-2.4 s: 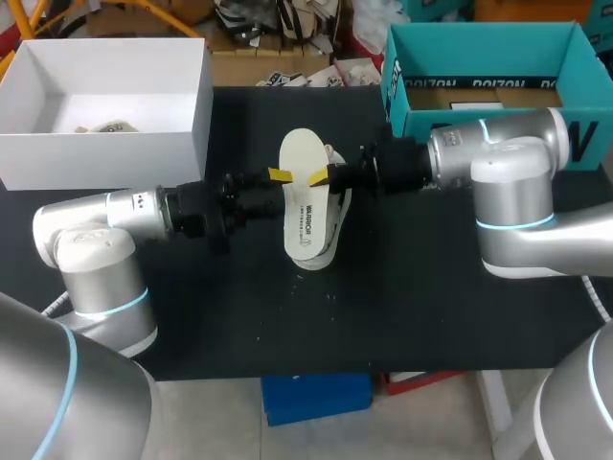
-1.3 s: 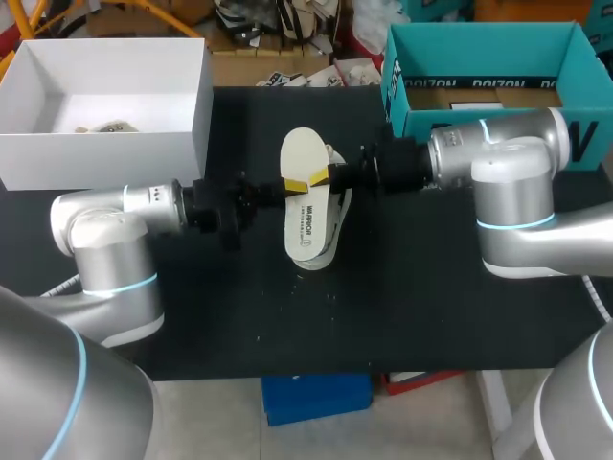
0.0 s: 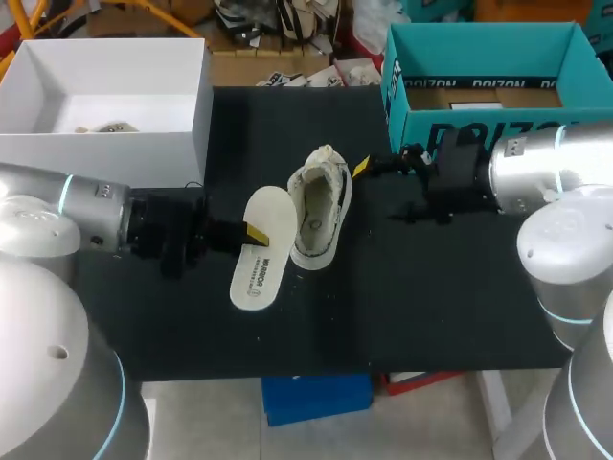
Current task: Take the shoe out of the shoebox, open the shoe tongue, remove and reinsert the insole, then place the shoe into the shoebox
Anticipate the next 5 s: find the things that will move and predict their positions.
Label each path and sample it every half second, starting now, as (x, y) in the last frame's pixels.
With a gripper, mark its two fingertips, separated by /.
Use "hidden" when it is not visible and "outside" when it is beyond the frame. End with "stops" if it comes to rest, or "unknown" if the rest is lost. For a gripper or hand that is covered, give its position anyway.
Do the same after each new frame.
white insole: (263, 248) (257, 268) (275, 256) (283, 248) (293, 239) (302, 231) (309, 221) (309, 220) (307, 221) (310, 220) (311, 217)
robot's left gripper: (268, 241)/(267, 243) (261, 263)/(260, 266) (279, 253)/(278, 255) (290, 241)/(288, 243) (296, 240)/(294, 242) (304, 233)/(303, 234) (312, 222)/(310, 223) (314, 213)/(312, 215) (318, 208)/(305, 222) (316, 218)/(302, 231) (302, 235)/(300, 236)
robot's right gripper: (355, 174)/(380, 208) (379, 191)/(407, 227) stops

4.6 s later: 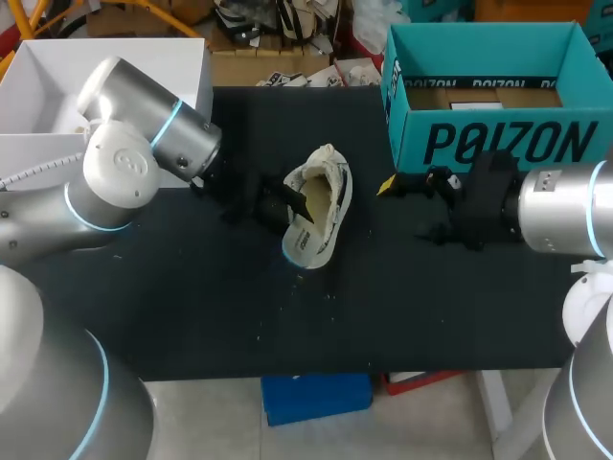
white insole: (310, 219) (311, 217) (314, 210) (316, 205) (316, 203) (316, 202) (315, 203) (317, 202) stops
robot's left gripper: (315, 220)/(301, 233) (303, 233)/(300, 235) (305, 228)/(303, 230) (308, 221)/(306, 222) (309, 215)/(308, 217) (317, 207)/(313, 212) (322, 203)/(296, 229) (312, 222)/(302, 231) (311, 224)/(310, 226) (315, 224)/(312, 226) (316, 208)/(289, 225)

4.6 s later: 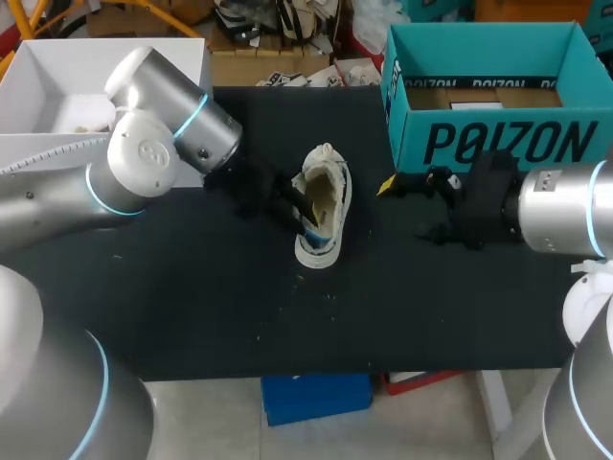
robot's left gripper: (318, 225)/(310, 231) (312, 212)/(289, 224) (304, 231)/(304, 231) (311, 236)/(311, 236) (321, 243)/(321, 243) (328, 237)/(328, 237) (310, 207)/(310, 207) (288, 176)/(288, 176) (309, 152)/(309, 152) (328, 161)/(328, 161) (319, 190)/(319, 190)

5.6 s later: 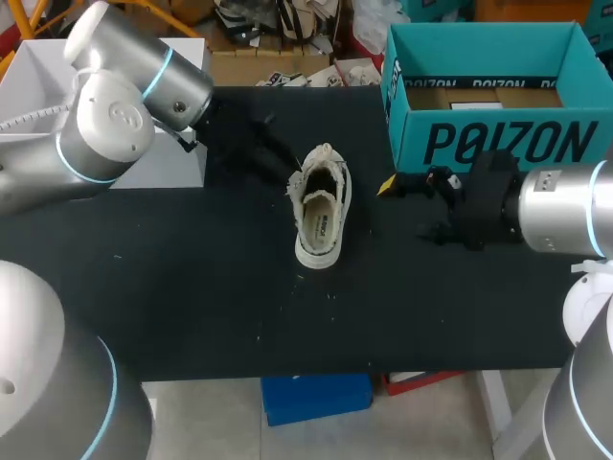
white insole: (321, 208) (321, 208) (321, 208) (321, 208) (321, 208) (321, 208) (322, 204) (323, 189) (310, 137) (286, 106) hidden
white canvas shoe: (321, 206) (321, 206) (321, 206) (321, 206) (320, 205) (321, 205) (321, 201) (322, 186) (307, 132) (251, 93) (173, 70)
robot's left gripper: (303, 173)/(296, 182) (289, 172)/(270, 183) (298, 192)/(279, 198) (304, 207)/(286, 209) (301, 213)/(296, 214) (302, 212)/(300, 213) (302, 212)/(300, 213) (309, 195)/(307, 195) (299, 139)/(297, 140) (236, 97)/(234, 98) (155, 81)/(154, 83)

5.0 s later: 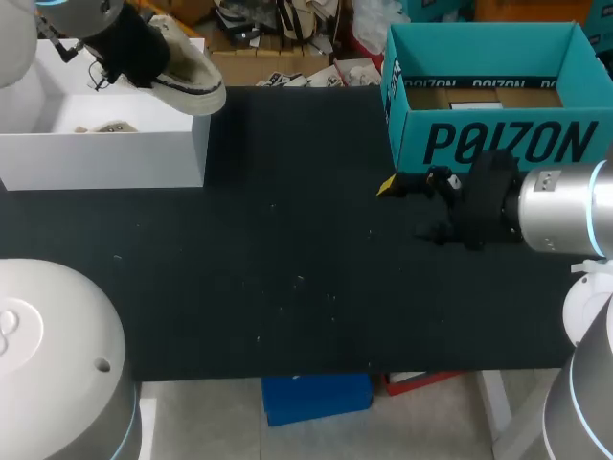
white canvas shoe: (173, 70) (120, 57) (102, 53) (99, 57) (98, 58) (96, 62) (95, 70) (102, 89) (109, 95) (110, 103) (111, 108)
robot's left gripper: (155, 81)/(154, 83) (102, 71)/(101, 72) (82, 69)/(82, 71) (84, 73)/(84, 74) (78, 62)/(78, 64) (92, 62)/(92, 64) (100, 80)/(99, 81) (106, 100)/(106, 101) (114, 104)/(114, 105) (119, 86)/(114, 111) (121, 56)/(112, 93)

